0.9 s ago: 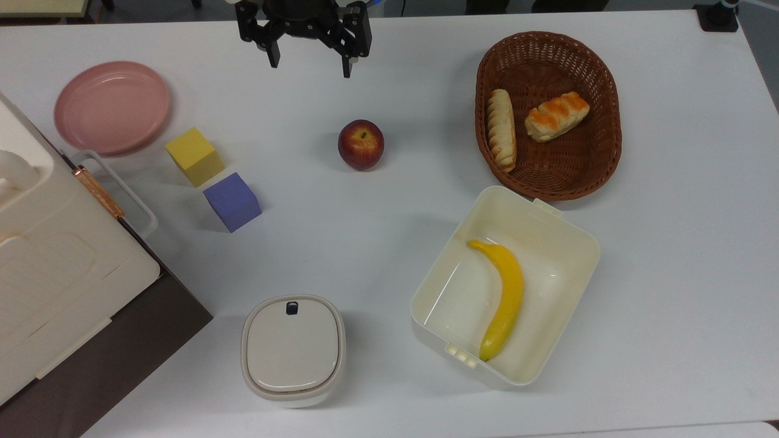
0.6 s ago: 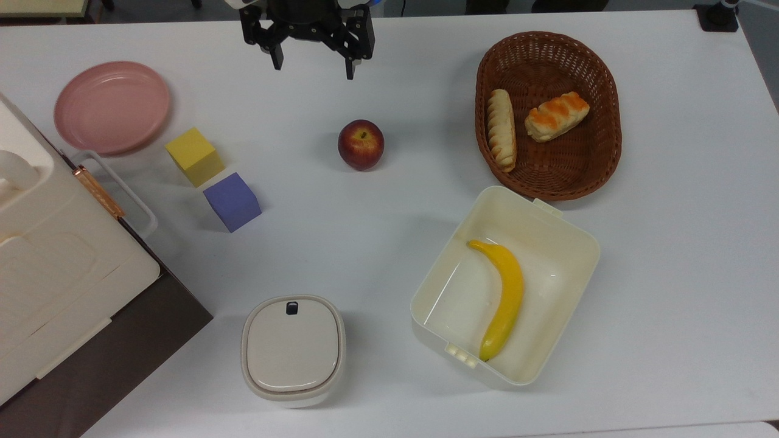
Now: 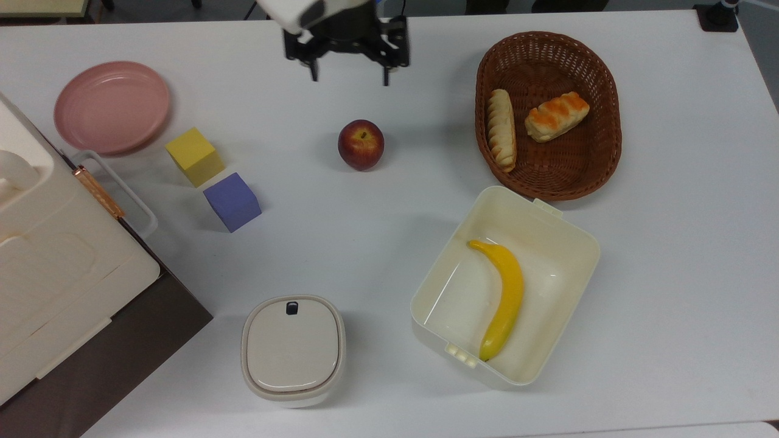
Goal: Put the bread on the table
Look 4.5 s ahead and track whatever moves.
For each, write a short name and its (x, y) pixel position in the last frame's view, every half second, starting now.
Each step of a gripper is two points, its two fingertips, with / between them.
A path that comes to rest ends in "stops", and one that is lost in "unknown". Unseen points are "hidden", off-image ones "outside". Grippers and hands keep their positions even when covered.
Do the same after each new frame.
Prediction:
long ridged bread: (502, 129) (502, 129) (502, 129) (502, 129) (509, 130) (515, 118) (450, 117) (359, 171) (379, 177) (381, 178)
gripper: (318, 76)/(383, 80) (402, 86)/(462, 82) (466, 102)/(520, 99) (492, 132)/(538, 128) (510, 136)/(521, 135) (512, 116)/(524, 115) (443, 109)/(458, 109) (319, 122)/(362, 124) (248, 93)/(314, 101) (228, 42)/(297, 49)

